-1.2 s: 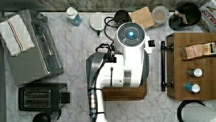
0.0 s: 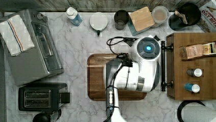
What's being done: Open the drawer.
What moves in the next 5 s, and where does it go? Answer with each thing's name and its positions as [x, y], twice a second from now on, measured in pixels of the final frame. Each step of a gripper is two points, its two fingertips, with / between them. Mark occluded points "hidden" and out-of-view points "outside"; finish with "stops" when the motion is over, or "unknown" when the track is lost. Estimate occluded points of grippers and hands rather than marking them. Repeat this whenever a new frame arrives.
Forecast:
wooden drawer with black handle: [190, 66] [190, 66] [190, 66] [190, 66] [190, 66] [190, 66] [190, 66] [190, 66] [185, 66] [176, 66] [167, 66]
gripper: [144, 58]/[127, 57] [165, 62]/[149, 60] [173, 63]/[157, 60] [174, 63]/[158, 62] [172, 61]/[157, 60] [167, 64]/[152, 63] [167, 66]/[153, 65] [166, 66]/[152, 66] [163, 68]/[149, 66] [155, 67]/[142, 66] [142, 67]/[128, 66]

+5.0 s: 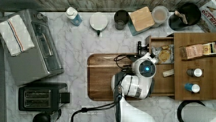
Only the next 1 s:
wooden drawer with black handle: [167, 66] [159, 67] [157, 67]
gripper: [142, 67]/[128, 66] [131, 67]/[117, 67] [131, 67]/[117, 67]

